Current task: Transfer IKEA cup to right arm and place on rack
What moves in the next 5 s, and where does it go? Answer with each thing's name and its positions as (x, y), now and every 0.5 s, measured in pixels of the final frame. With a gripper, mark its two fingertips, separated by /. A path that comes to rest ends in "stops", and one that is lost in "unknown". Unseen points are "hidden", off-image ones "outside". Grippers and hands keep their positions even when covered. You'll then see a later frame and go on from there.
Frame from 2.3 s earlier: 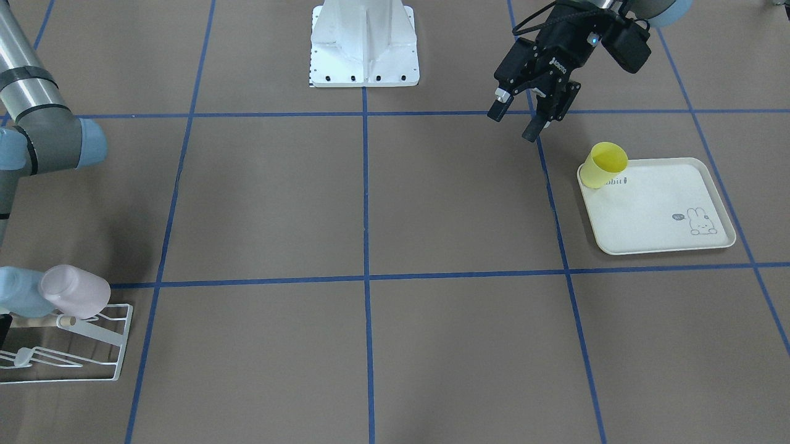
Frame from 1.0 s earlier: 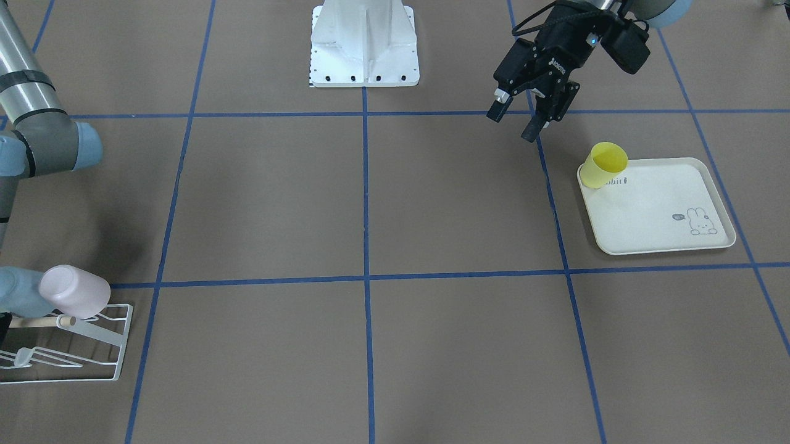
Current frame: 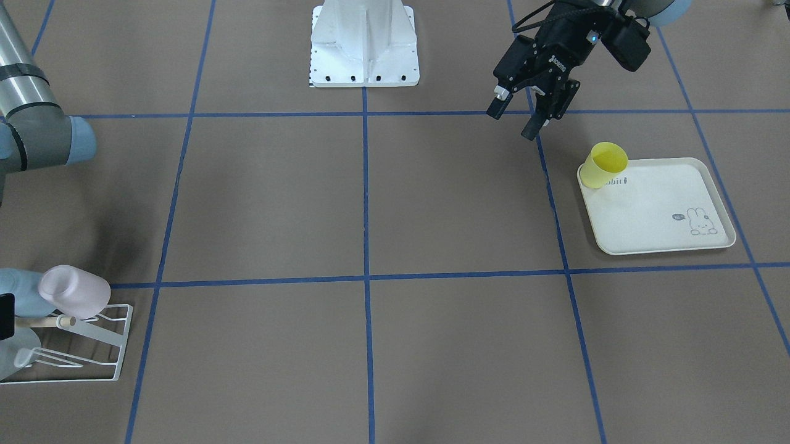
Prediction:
robot's left gripper: (525, 139)/(493, 119) (545, 139)/(510, 119) (605, 149)/(559, 135) (636, 144)/(590, 130) (655, 164)/(611, 152) (659, 172)/(615, 162) (655, 174)/(612, 164) (648, 172)/(607, 162) (648, 170)/(607, 160) (641, 168)/(602, 159) (622, 167)/(610, 163)
robot's right gripper: outside outside outside (93, 146)/(68, 165) (162, 119)/(143, 141) (183, 119)/(161, 140) stops

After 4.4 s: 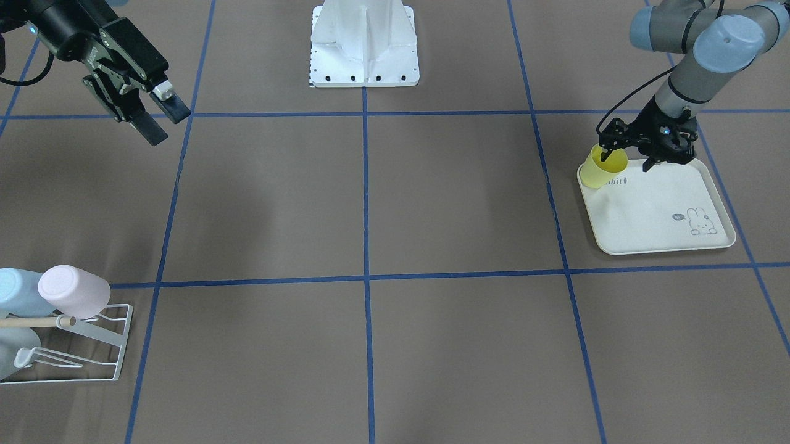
yellow cup: (602, 165) (605, 156) (608, 147) (606, 156) (602, 174) (581, 184) (526, 177) (472, 168) (434, 154) (414, 138) (394, 122)
robot's left gripper: (643, 169)/(603, 159) (627, 168)/(606, 162) (618, 155)/(617, 155) (656, 148)/(654, 148) (637, 168)/(635, 168) (595, 190)/(594, 190) (516, 181)/(515, 181) (445, 174)/(445, 173) (428, 160)/(429, 159) (390, 136)/(391, 136) (378, 122)/(379, 121)
robot's right gripper: (186, 121)/(164, 142) (187, 122)/(165, 143) (188, 120)/(166, 141) (192, 117)/(170, 140) (201, 119)/(178, 141) (201, 119)/(178, 142) (202, 120)/(179, 143) (228, 112)/(212, 141) (291, 91)/(287, 128) (313, 85)/(309, 123) (314, 89)/(310, 126)

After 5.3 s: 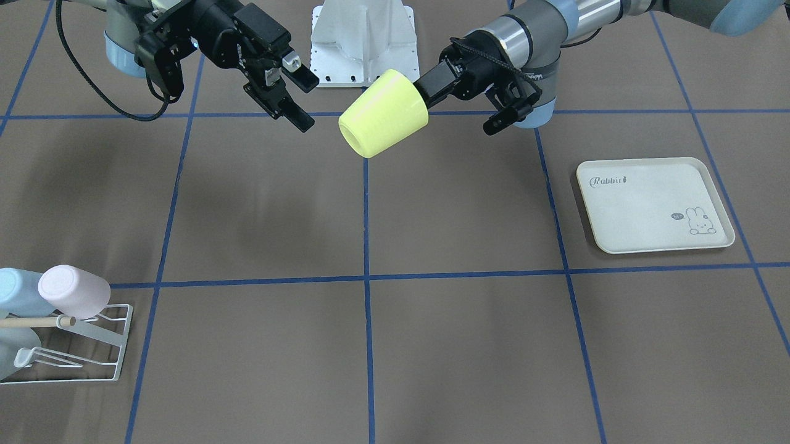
yellow cup: (384, 113) (338, 103) (328, 100) (319, 95) (313, 91) (315, 89) (317, 87) (283, 112) (221, 165) (131, 246) (66, 300)
robot's left gripper: (363, 115)/(364, 114) (336, 111)/(336, 110) (324, 106)/(325, 106) (317, 102)/(318, 101) (311, 99)/(311, 98) (310, 98)/(310, 97) (312, 103)/(318, 90) (318, 105)/(329, 83) (323, 110)/(333, 86) (337, 136)/(330, 105) (364, 158)/(334, 127)
robot's right gripper: (314, 92)/(310, 129) (315, 95)/(310, 131) (315, 95)/(310, 131) (315, 95)/(310, 131) (315, 95)/(310, 131) (314, 94)/(311, 130) (317, 103)/(314, 129) (296, 112)/(296, 139) (223, 180)/(223, 202) (124, 271)/(102, 277) (36, 329)/outside

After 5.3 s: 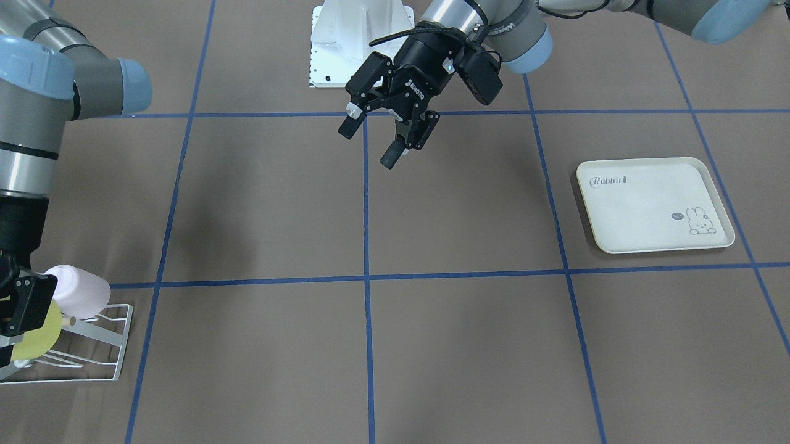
yellow cup: (31, 329) (25, 346) (19, 363) (15, 370) (17, 361) (26, 360) (36, 359) (43, 359) stops
robot's left gripper: (383, 166)/(345, 138) (406, 173)/(366, 147) (413, 176)/(373, 152) (414, 177)/(375, 153) (415, 177)/(375, 153) (416, 177)/(376, 155) (415, 178)/(376, 156) (415, 179)/(376, 156) (434, 169)/(389, 144) (525, 172)/(465, 152) (635, 193)/(568, 174)
robot's right gripper: (4, 360)/outside outside outside outside outside (16, 382)/outside (23, 381)/outside (38, 376)/outside outside outside outside

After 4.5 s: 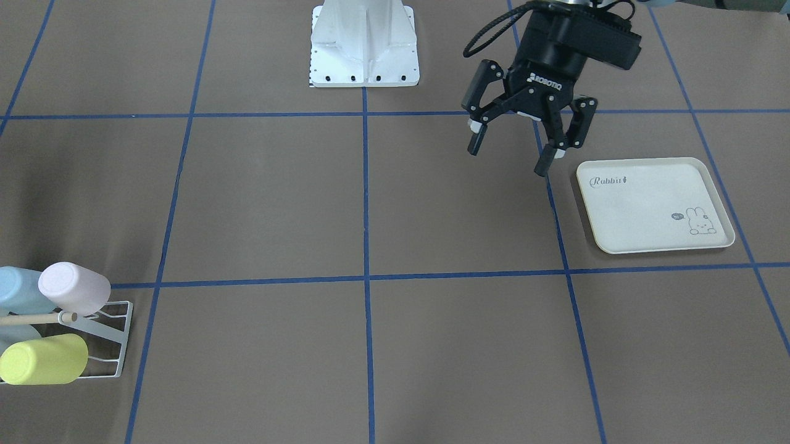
robot's left gripper: (533, 174)/(471, 154) (644, 195)/(577, 175) (745, 214)/(676, 193) outside/(733, 184) outside/(743, 194) outside/(777, 204) outside outside stops

